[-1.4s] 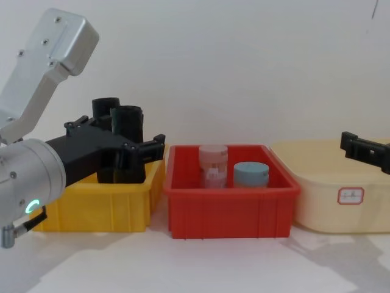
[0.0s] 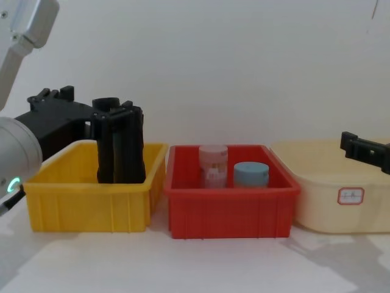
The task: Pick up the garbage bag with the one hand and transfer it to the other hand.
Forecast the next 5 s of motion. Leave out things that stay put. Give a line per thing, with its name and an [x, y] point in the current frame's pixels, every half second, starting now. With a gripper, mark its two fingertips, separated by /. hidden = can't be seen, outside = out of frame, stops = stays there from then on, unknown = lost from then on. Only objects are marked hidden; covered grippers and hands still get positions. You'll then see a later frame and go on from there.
black garbage bag roll: [129, 161] [129, 161] [129, 161] [129, 161] [125, 159] [124, 133] [143, 89] [183, 57] [234, 42] [287, 42] [315, 48]
robot's left gripper: [74, 88]/[130, 105] [72, 101]/[126, 115] [85, 106]/[136, 118] [101, 111]/[149, 121] [111, 117]/[143, 121] [112, 96]/[135, 98] [135, 38]/[155, 40] [176, 2]/[195, 4] outside outside outside

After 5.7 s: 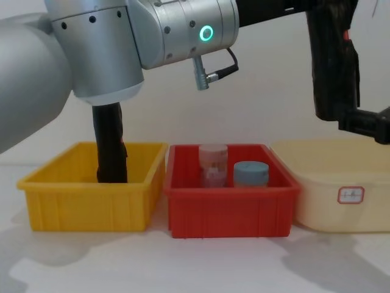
black garbage bag roll: [333, 54] [334, 55] [335, 56] [335, 56] [339, 55] [344, 53] hidden hidden hidden hidden hidden
robot's right gripper: [336, 111]/outside [321, 104]/[378, 80] [300, 103]/[353, 82] [300, 99]/[341, 86] [309, 94]/[337, 86] [322, 91]/[350, 83] [368, 99]/outside outside outside [365, 64]/outside [302, 57]/[349, 33]

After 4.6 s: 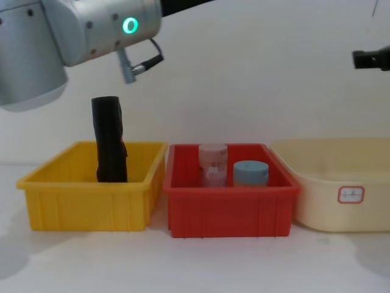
small jar with blue lid: [250, 190] [250, 190] [250, 190] [250, 190] [250, 190] [250, 190] [250, 190] [250, 190] [250, 190] [251, 187] [253, 176]
robot's left gripper: outside outside outside outside stops
robot's right gripper: [354, 59]/outside [288, 63]/[334, 39] [242, 107]/[287, 84] [226, 138]/[271, 119] [227, 155]/[271, 140] [235, 166]/[276, 150] [238, 171]/[277, 155] [233, 173]/[273, 157] [230, 177]/[269, 161] [234, 176]/[264, 164] [238, 161]/[264, 150]

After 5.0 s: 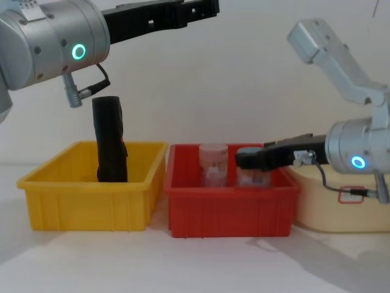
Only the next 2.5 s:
small jar with blue lid: [253, 176] [286, 142] [318, 107] [339, 114] [344, 181] [352, 182]
robot's right gripper: [238, 161]/[264, 150] [254, 89]/[282, 81] [306, 44]/[336, 36] [326, 85]/[355, 75] [316, 116]/[355, 101] [313, 107]/[357, 90]

